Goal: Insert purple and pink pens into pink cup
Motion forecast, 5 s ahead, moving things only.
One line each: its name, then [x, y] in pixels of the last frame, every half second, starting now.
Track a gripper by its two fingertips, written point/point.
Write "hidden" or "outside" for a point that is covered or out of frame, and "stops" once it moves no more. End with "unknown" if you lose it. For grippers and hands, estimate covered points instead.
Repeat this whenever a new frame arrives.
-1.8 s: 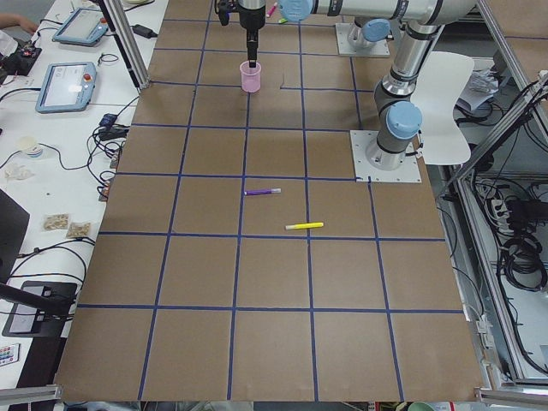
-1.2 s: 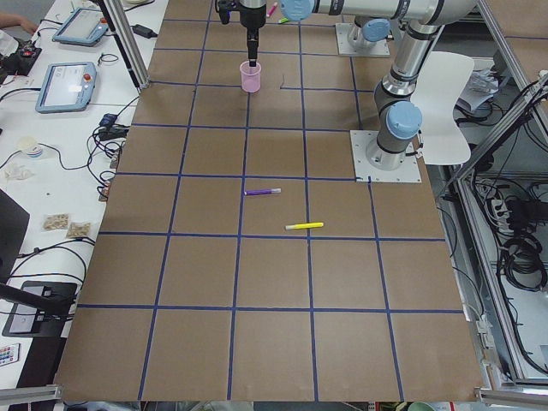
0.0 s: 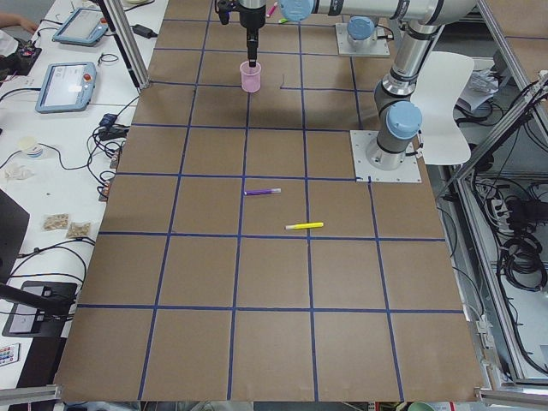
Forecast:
pink pen: [272, 9] [272, 9] [272, 9] [272, 9] [272, 9] [272, 9] hidden hidden [251, 2] [241, 7] [243, 25]
robot's left gripper: [253, 67]/[253, 50] [253, 67]/[253, 50] [254, 66]/[254, 48] [254, 66]/[254, 49] [254, 72]/[255, 54] [255, 92]/[255, 74] [257, 121]/[257, 101] [259, 156]/[258, 135] [261, 185]/[261, 165] [258, 199]/[259, 179] [253, 204]/[253, 187]
robot's right gripper: outside outside [278, 5]/[264, 1] [279, 14]/[266, 10] [277, 16]/[265, 11] [276, 17]/[266, 13] [272, 17]/[269, 15] [267, 12]/[264, 11] [251, 9]/[248, 8] [241, 15]/[237, 13] [245, 21]/[240, 20]

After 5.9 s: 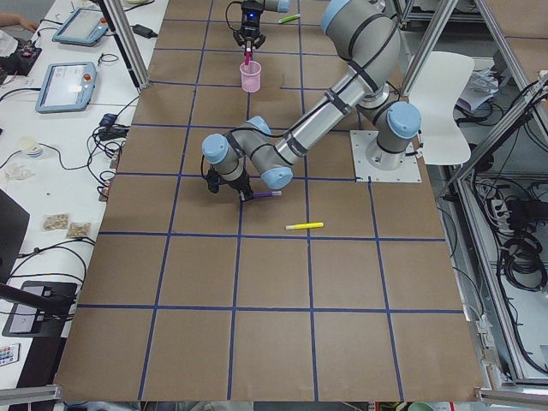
purple pen: [263, 194] [262, 185] [260, 172] [253, 128] [246, 83] [244, 73] [244, 68] [243, 62] [246, 67] [250, 72] [249, 72]
pink pen: [247, 57] [249, 68] [250, 78] stops
robot's left gripper: [252, 198]/[251, 194] [251, 196]/[251, 193] [249, 176]/[249, 173] [244, 133]/[244, 129] [234, 81]/[234, 78] [225, 58]/[225, 55] [226, 54]/[226, 51] [232, 58]/[231, 55] [237, 63]/[237, 60] [240, 67]/[240, 61] [240, 68]/[239, 52]
robot's right gripper: [251, 56]/[246, 56] [256, 58]/[242, 56] [250, 45]/[229, 42] [252, 12]/[232, 10] outside outside outside outside outside stops

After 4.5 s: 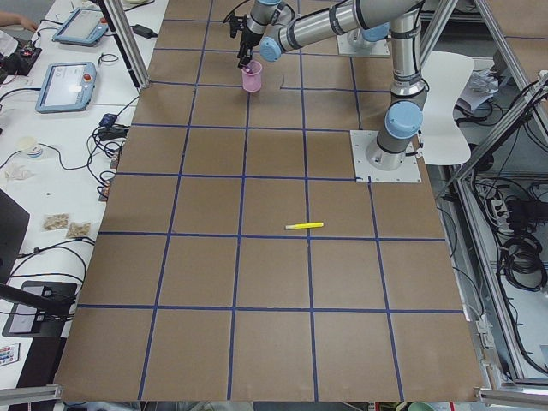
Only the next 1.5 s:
robot's left gripper: [240, 67]/[240, 61] [240, 68]/[239, 52] [243, 76]/[243, 60] [257, 78]/[257, 61]

